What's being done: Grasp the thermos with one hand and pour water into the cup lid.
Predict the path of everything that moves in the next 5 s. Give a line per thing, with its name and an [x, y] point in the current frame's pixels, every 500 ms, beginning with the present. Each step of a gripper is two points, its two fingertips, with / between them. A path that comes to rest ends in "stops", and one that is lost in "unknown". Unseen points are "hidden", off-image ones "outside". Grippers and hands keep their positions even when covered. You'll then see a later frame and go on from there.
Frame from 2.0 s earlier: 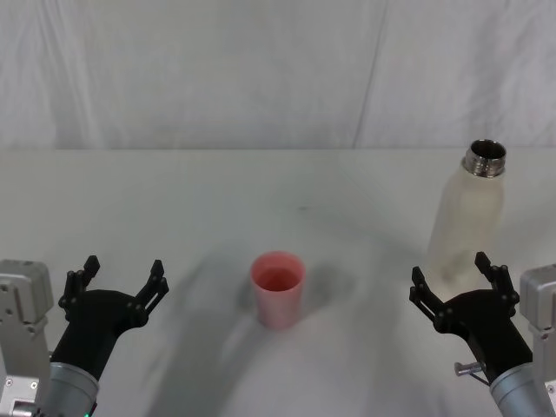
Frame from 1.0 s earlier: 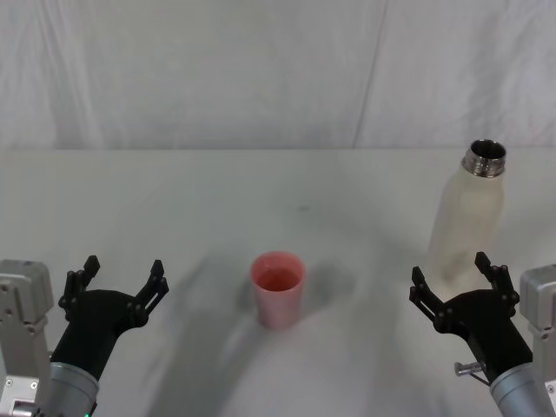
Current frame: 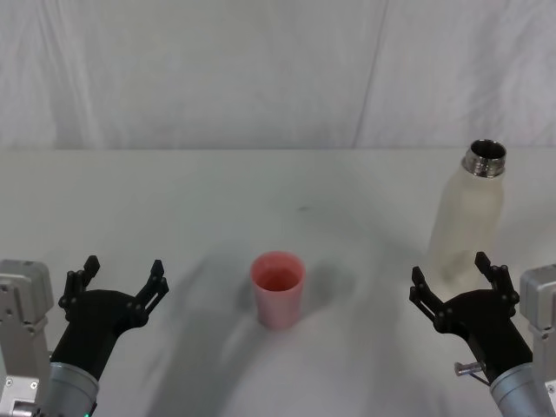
robot's right gripper: [416, 265]/[476, 253] [416, 265]/[476, 253] [416, 265]/[476, 253] [416, 265]/[476, 253] [416, 265]/[476, 253] [415, 268]/[475, 256] [419, 275]/[476, 264] [429, 267]/[485, 255] [443, 257]/[498, 248] [441, 252]/[494, 246] [440, 251]/[492, 246]

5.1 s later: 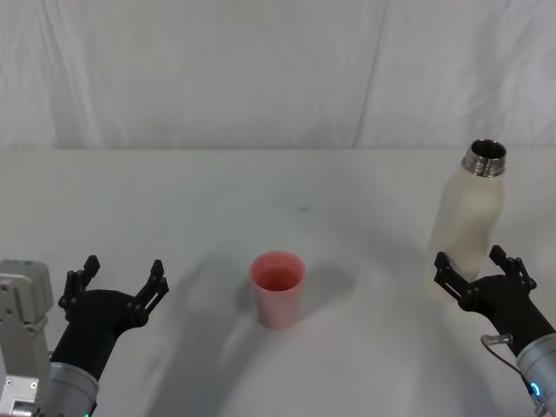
cream thermos with steel neck: [465, 222] [465, 221] [465, 220] [463, 220] [459, 220] [457, 220] [458, 220] [458, 220] [453, 215] [446, 213] [439, 211]
robot's right gripper: [439, 251]/[491, 246] [437, 249]/[487, 246] [431, 244]/[481, 240] [431, 239]/[481, 234] [424, 238]/[474, 233] [423, 239]/[472, 233] [424, 239]/[472, 234] [424, 239]/[472, 234] [422, 234]/[471, 225] [422, 231]/[474, 208] [423, 233]/[472, 199]

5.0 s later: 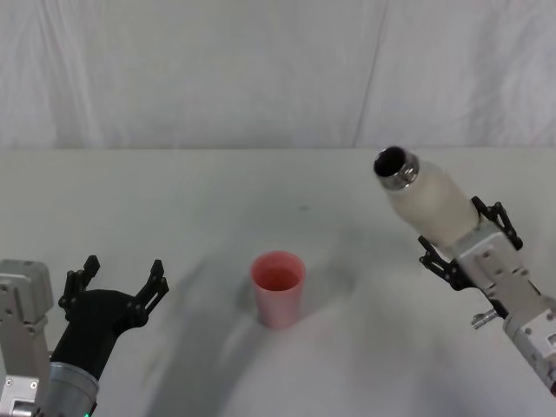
cream thermos with steel neck: [439, 211] [423, 220] [411, 227] [405, 231] [398, 232] [391, 231] [386, 229] [388, 224] [385, 223] [381, 222] [380, 222]
robot's right gripper: [423, 233]/[472, 199] [415, 239]/[457, 197] [409, 248]/[444, 204] [406, 249]/[436, 204] [401, 249]/[427, 203] [396, 246]/[418, 199] [391, 245]/[410, 198] [396, 238]/[413, 191] [392, 236]/[407, 189] [388, 235]/[402, 188] [389, 235]/[402, 189]

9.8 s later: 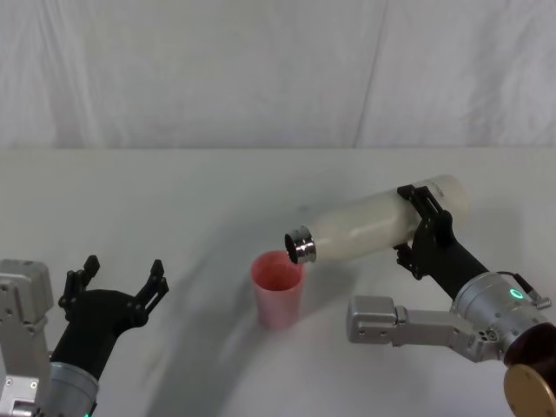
cream thermos with steel neck: [380, 221] [380, 226] [382, 228] [396, 225] [430, 213] [459, 202] [468, 205] [473, 208] [470, 208] [463, 206] [459, 209]
robot's right gripper: [390, 234]/[401, 187] [389, 239]/[403, 192] [388, 244]/[410, 197] [396, 246]/[430, 200] [415, 238]/[464, 204] [431, 229]/[485, 205] [436, 230]/[489, 212] [438, 234]/[489, 220] [436, 232]/[485, 221] [427, 228]/[474, 215] [424, 232]/[470, 219]

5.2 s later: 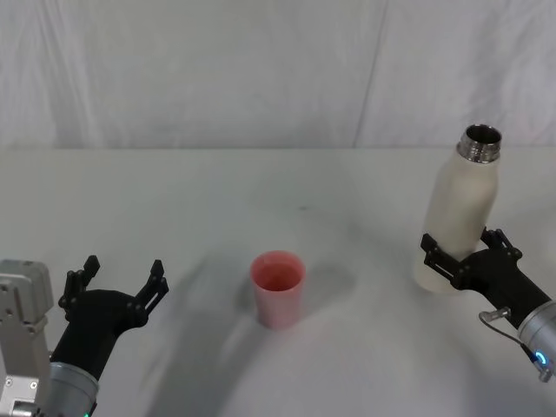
cream thermos with steel neck: [458, 210] [455, 212] [453, 211] [452, 213] [451, 214] [451, 215] stops
robot's right gripper: [425, 233]/[470, 221] [423, 233]/[468, 222] [420, 233]/[465, 222] [420, 235]/[464, 224] [419, 235]/[464, 224] [419, 236]/[464, 225] [419, 237]/[465, 225] [419, 236]/[465, 225] [418, 237]/[465, 225] [421, 243]/[467, 231] [427, 257]/[472, 245]

